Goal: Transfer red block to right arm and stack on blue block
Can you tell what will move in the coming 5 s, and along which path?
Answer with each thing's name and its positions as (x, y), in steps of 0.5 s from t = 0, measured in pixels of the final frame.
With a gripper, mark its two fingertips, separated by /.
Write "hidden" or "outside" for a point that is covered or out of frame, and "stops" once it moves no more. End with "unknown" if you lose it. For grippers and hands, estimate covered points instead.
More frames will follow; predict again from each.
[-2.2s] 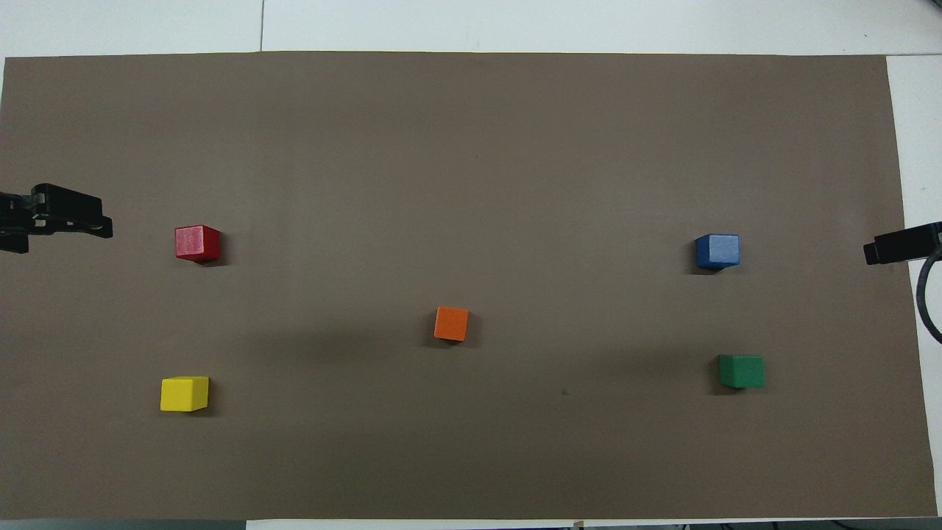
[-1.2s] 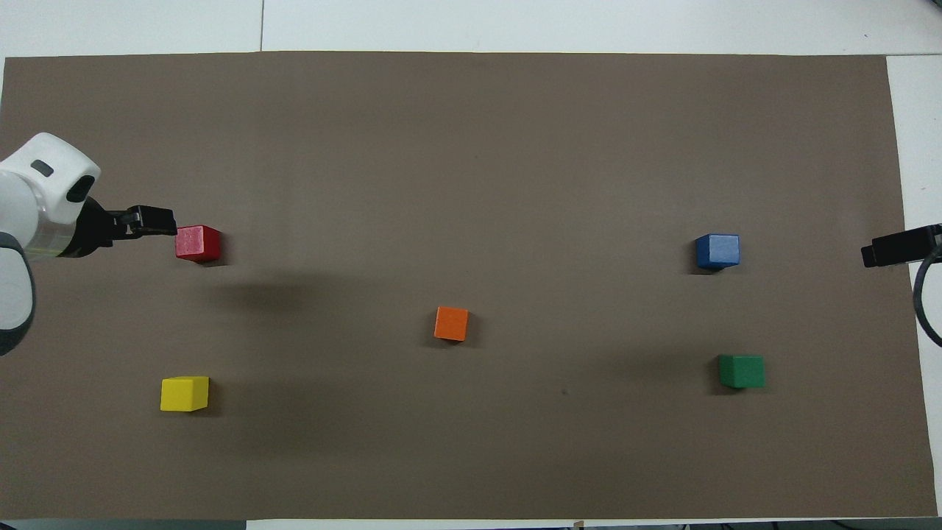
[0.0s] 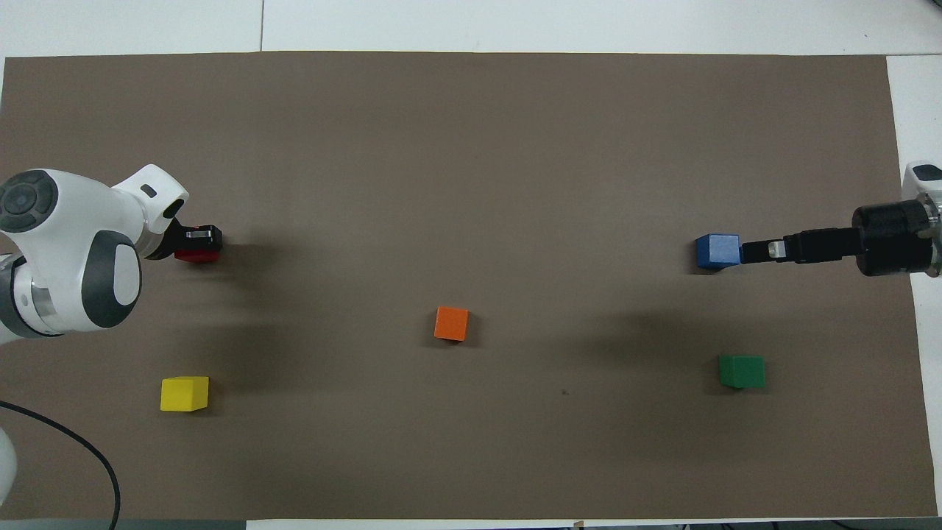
red block: (197, 244) (188, 255) (336, 295) (418, 288) (476, 301) (496, 327) (492, 335) (481, 326) (476, 325) (467, 318) (480, 275)
robot's left gripper: (213, 242)/(182, 245) (198, 234)/(166, 255) (359, 272)/(332, 312) (426, 256)/(420, 307) (491, 270)/(496, 320) (503, 303)/(505, 351) (499, 302)/(499, 349) (489, 296)/(490, 343) (483, 294)/(483, 341) (428, 249)/(433, 331) (260, 217)/(260, 296)
robot's right gripper: (735, 255)/(740, 253) (677, 278)/(722, 275) (626, 280)/(700, 276) (576, 297)/(649, 312) (511, 299)/(578, 318) (476, 287)/(541, 307) (455, 296)/(518, 320) (447, 307)/(499, 327) (447, 314)/(487, 328) (435, 319)/(472, 332) (446, 285)/(482, 293)

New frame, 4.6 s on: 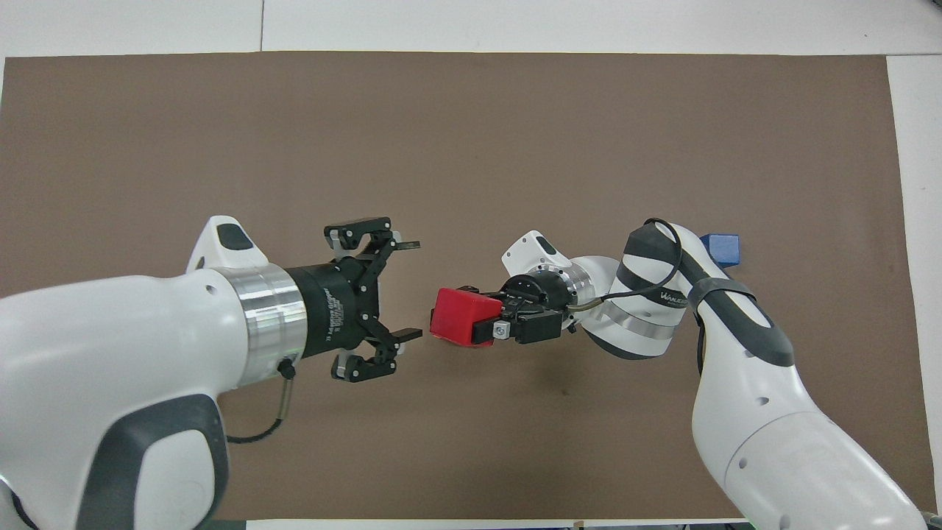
red block: (465, 317) (482, 269) (513, 222) (575, 212) (670, 244) (753, 259) (784, 268) (766, 265) (747, 248) (736, 243) (733, 243)
robot's left gripper: (410, 244)/(414, 325) (248, 216)/(246, 295) (124, 250)/(84, 311) (113, 233)/(40, 268) (140, 234)/(65, 262) (135, 213)/(57, 233) (128, 222)/(48, 236) (128, 218)/(48, 232) (134, 219)/(54, 231) (130, 223)/(47, 223) (129, 222)/(45, 222)
robot's right gripper: (435, 319)/(472, 332) (451, 272)/(487, 280) (488, 200)/(506, 197) (547, 221)/(539, 216) (671, 254)/(641, 255) (770, 260)/(728, 265) (804, 284)/(763, 285) (773, 273)/(736, 274) (761, 255)/(727, 257) (746, 246)/(714, 248) (742, 246)/(710, 247)

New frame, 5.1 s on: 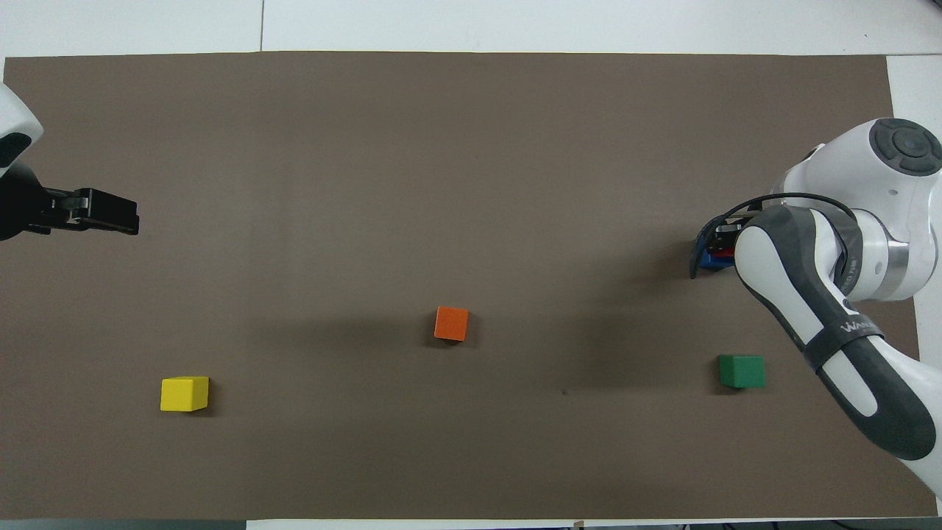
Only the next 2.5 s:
robot's right gripper: (744, 246)/(710, 247) (755, 243)/(703, 244) (789, 218)/(729, 220) (873, 189)/(800, 204) (918, 248)/(840, 263) (931, 253)/(851, 268)

